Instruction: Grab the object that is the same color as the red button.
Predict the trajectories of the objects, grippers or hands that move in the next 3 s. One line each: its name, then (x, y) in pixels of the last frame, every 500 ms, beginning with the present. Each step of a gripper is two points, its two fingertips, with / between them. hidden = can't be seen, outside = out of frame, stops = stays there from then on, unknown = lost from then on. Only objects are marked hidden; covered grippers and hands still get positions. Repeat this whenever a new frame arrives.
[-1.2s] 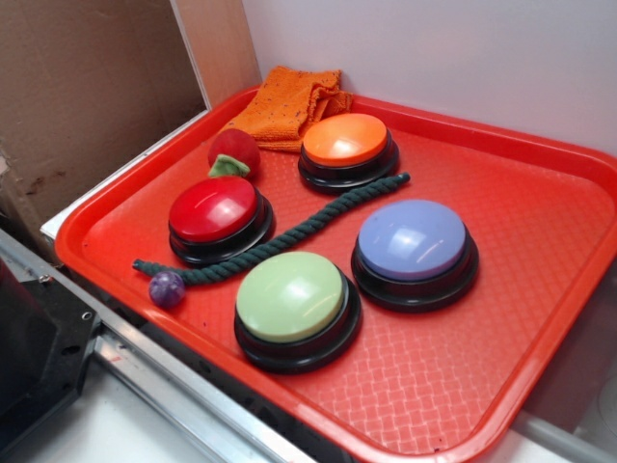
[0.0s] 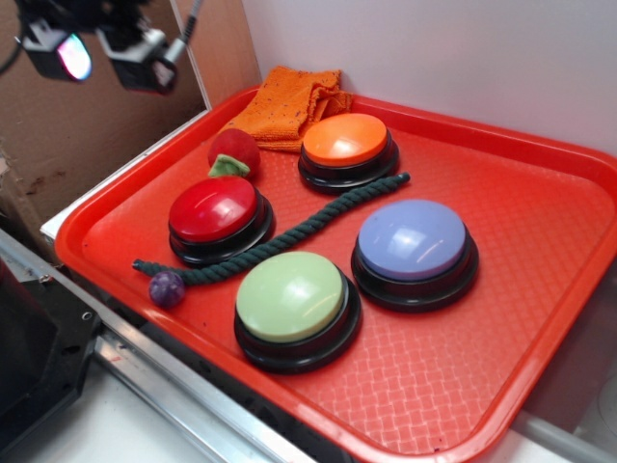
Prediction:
red plush strawberry: (233, 155) (233, 155) (230, 155) (224, 156) (211, 150) (190, 123) (181, 88)
robot's right gripper: (84, 67)/(153, 77) (167, 118)/(233, 118) (200, 143)/(263, 139) (203, 160)/(264, 154) (212, 165)/(258, 160) (196, 128)/(236, 134) (189, 81)/(232, 86)

